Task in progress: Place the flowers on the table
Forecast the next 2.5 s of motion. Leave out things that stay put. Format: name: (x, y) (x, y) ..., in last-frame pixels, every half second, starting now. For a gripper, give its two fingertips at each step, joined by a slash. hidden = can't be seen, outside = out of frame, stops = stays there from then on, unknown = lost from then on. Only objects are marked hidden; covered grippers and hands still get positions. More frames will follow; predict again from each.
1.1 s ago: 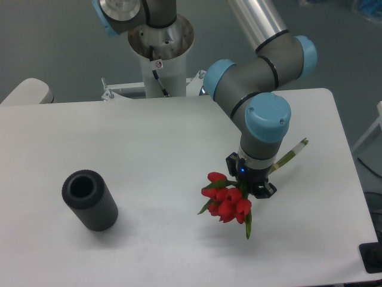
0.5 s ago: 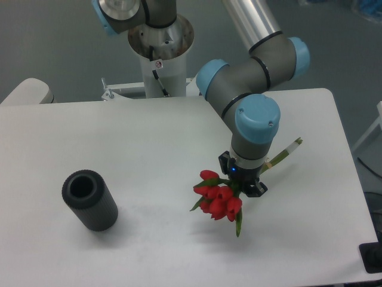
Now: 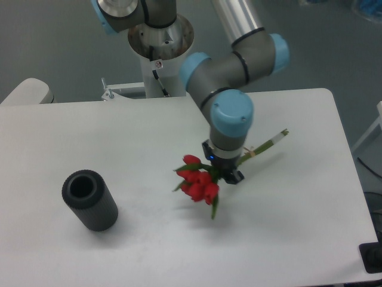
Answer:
bouquet of red tulips: (214, 173) (187, 162) (172, 165) (169, 169) stops
gripper: (222, 175)/(221, 174) (191, 164)/(189, 160) (185, 175)/(172, 149) (198, 183)/(183, 157) (243, 197)/(224, 171) (277, 215)/(256, 188)

